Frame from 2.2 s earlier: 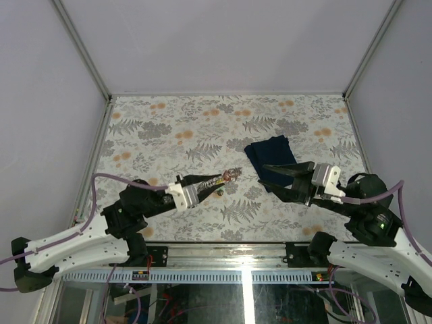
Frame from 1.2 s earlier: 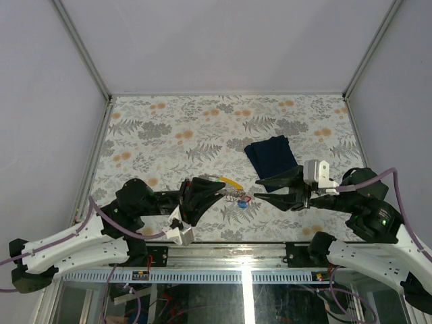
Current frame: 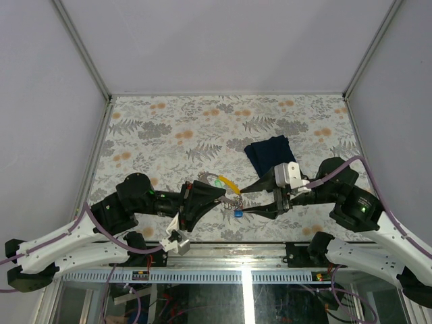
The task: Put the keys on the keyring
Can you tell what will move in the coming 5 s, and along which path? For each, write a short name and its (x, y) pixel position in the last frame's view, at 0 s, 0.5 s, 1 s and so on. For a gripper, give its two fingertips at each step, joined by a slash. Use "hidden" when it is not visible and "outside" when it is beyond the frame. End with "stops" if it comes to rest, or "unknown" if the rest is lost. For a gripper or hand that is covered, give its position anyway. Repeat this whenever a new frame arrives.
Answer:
large metal keyring with yellow sleeve: (220, 189) (220, 189) (220, 189) (219, 187) (217, 188) (218, 193) (219, 193) (220, 193) (219, 187) (218, 181) (217, 180)
key with blue tag: (238, 213) (238, 212) (238, 211) (237, 209) (235, 209) (235, 216) (236, 218) (235, 219) (237, 210) (237, 202) (236, 201)
key with red tag: (240, 206) (240, 206) (240, 207) (240, 203) (238, 204) (238, 212) (239, 213) (240, 216) (239, 204) (240, 197) (239, 196)
robot's left gripper: (228, 196)/(228, 200) (229, 196)/(228, 199) (229, 196)/(228, 199) (225, 192)/(226, 196) (222, 193)/(223, 197) (223, 198)/(224, 202) (225, 199)/(225, 203) (225, 198)/(225, 202) (224, 189)/(224, 193) (225, 185)/(225, 189) (224, 185)/(225, 188)
robot's right gripper: (240, 209)/(239, 191) (239, 215)/(236, 200) (242, 218)/(238, 203) (248, 206)/(248, 190) (246, 209)/(244, 190) (241, 222)/(235, 200) (240, 222)/(234, 204) (247, 225)/(242, 210) (247, 206)/(246, 196) (245, 181)/(246, 174) (234, 181)/(236, 178)

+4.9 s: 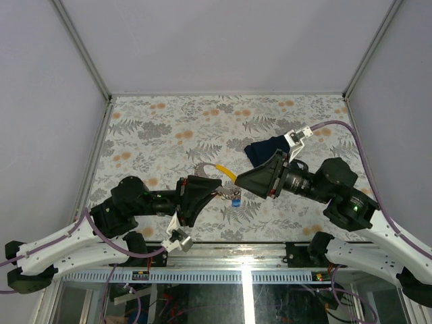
large metal keyring with yellow sleeve: (217, 180) (217, 180) (217, 180) (216, 179) (214, 177) (215, 173) stops
key with blue tag: (236, 201) (236, 202) (236, 202) (235, 203) (234, 195) (236, 190) (236, 188) (236, 188) (236, 188) (234, 187) (237, 184)
key with red tag: (239, 196) (238, 196) (238, 196) (237, 197) (235, 190) (234, 184) (233, 181) (233, 181) stops
robot's left gripper: (224, 185)/(225, 188) (224, 185)/(224, 189) (224, 185)/(224, 188) (224, 185)/(224, 188) (221, 180)/(222, 184) (222, 173)/(223, 177) (221, 171)/(223, 175) stops
robot's right gripper: (235, 180)/(237, 176) (234, 187)/(235, 184) (234, 188)/(235, 186) (236, 192)/(237, 190) (249, 186)/(251, 183) (239, 183)/(240, 180) (236, 182)/(238, 178) (235, 182)/(236, 178) (232, 181)/(234, 177) (231, 178)/(232, 176) (232, 176)/(232, 176)

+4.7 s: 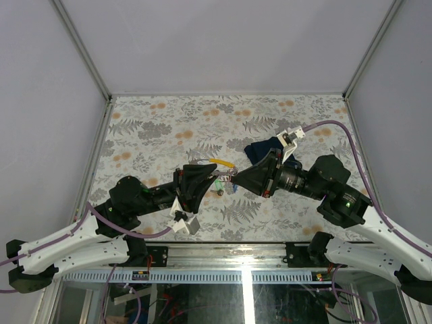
large metal keyring with yellow sleeve: (213, 169) (217, 172) (238, 175) (238, 184) (238, 192) (237, 194) (237, 194) (238, 193) (239, 188) (248, 183) (245, 212)
key with blue tag: (234, 187) (239, 182) (256, 179) (254, 185) (253, 191) (239, 190) (244, 188) (242, 187) (245, 189) (255, 194) (260, 203)
key with red tag: (229, 180) (233, 178) (244, 171) (243, 179) (242, 188) (239, 189) (240, 191) (240, 191) (242, 188) (257, 186) (250, 201)
robot's left gripper: (220, 169)/(221, 173) (221, 172)/(223, 176) (222, 171)/(229, 197) (226, 163)/(236, 196) (240, 184)/(242, 202) (239, 180)/(242, 198) (242, 187)/(242, 195) (247, 189)/(247, 196) (248, 186)/(248, 190) (248, 191)/(248, 191) (245, 198)/(245, 198)
robot's right gripper: (231, 177)/(231, 176) (235, 174)/(235, 174) (246, 168)/(246, 168) (251, 179)/(251, 179) (250, 184)/(250, 184) (249, 185)/(249, 185) (248, 186)/(248, 186) (248, 185)/(248, 185) (248, 184)/(248, 184) (248, 189)/(248, 189) (250, 193)/(250, 193)

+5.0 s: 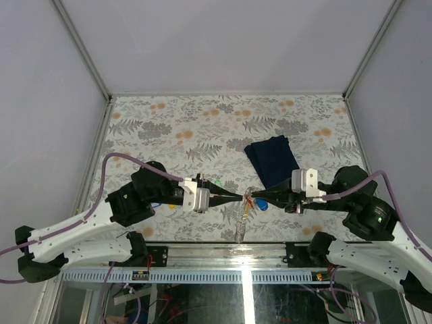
large metal keyring with yellow sleeve: (245, 214) (248, 212) (247, 205) (243, 194) (242, 190) (242, 198) (241, 199) (241, 198) (243, 199) stops
key with blue tag: (261, 203) (249, 196) (240, 189) (238, 181) (238, 176) (237, 183) hidden (230, 191) hidden hidden hidden
key with red tag: (250, 202) (244, 201) (240, 198) (239, 190) (239, 185) (239, 189) (236, 194) (238, 193) (240, 192) (239, 197) (238, 199)
robot's left gripper: (245, 198)/(245, 198) (244, 196)/(243, 205) (241, 184)/(242, 204) (237, 182)/(238, 188) (239, 182)/(240, 191) (240, 182)/(240, 190) (242, 186)/(242, 189) (244, 189)/(244, 192) (246, 188)/(245, 195) (246, 189)/(246, 192) (246, 190)/(246, 190)
robot's right gripper: (250, 193)/(250, 193) (248, 192)/(248, 192) (247, 190)/(247, 190) (243, 185)/(243, 185) (245, 181)/(245, 181) (243, 183)/(243, 183) (243, 186)/(243, 186) (243, 189)/(243, 189) stops

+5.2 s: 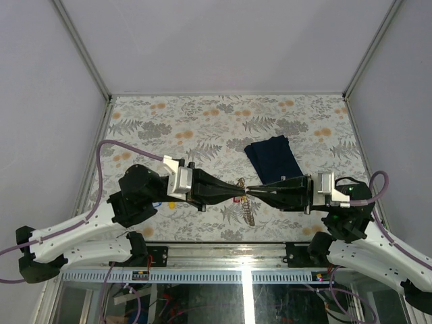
large metal keyring with yellow sleeve: (246, 201) (237, 202) (233, 207) (228, 209) (227, 210) (229, 210) (232, 203) (234, 200) (236, 200) (235, 202) (234, 206)
key with red tag: (237, 199) (231, 201) (229, 205) (224, 205) (222, 206) (222, 205) (225, 200) (227, 197) (229, 195) (230, 195) (229, 203)
robot's left gripper: (246, 190)/(246, 190) (240, 195)/(240, 195) (235, 201)/(235, 201) (229, 202)/(229, 202) (228, 203)/(228, 203) (228, 199)/(228, 200) (221, 189)/(222, 198) (229, 185)/(230, 194) (234, 189)/(234, 196) (237, 192)/(237, 193) (237, 193)/(237, 193)
robot's right gripper: (246, 190)/(247, 187) (251, 194)/(252, 186) (243, 204)/(243, 196) (232, 206)/(232, 197) (228, 203)/(228, 197) (228, 200)/(228, 200) (234, 193)/(234, 193) (238, 188)/(238, 188) (239, 187)/(239, 187) (238, 189)/(238, 189) (238, 194)/(238, 192)

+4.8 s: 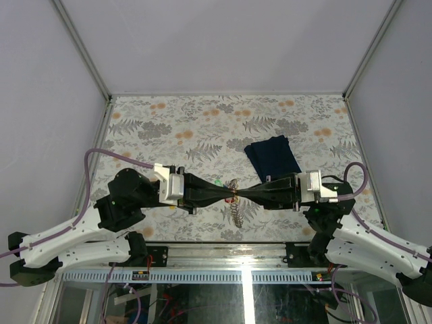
large metal keyring with yellow sleeve: (235, 202) (233, 214) (231, 219) (230, 221) (231, 220) stops
key with blue tag: (226, 187) (226, 198) (224, 204) (222, 205) (222, 204) stops
key with red tag: (229, 200) (229, 209) (227, 215) stops
robot's left gripper: (237, 193)/(237, 193) (236, 205)/(236, 205) (230, 215)/(230, 215) (229, 215)/(229, 215) (229, 214)/(229, 214) (230, 213)/(230, 213) stops
robot's right gripper: (237, 192)/(237, 192) (251, 202)/(251, 191) (251, 207)/(251, 195) (242, 204)/(242, 195) (237, 211)/(236, 204) (233, 214)/(233, 208) (232, 214)/(232, 208) (237, 213)/(236, 207) stops

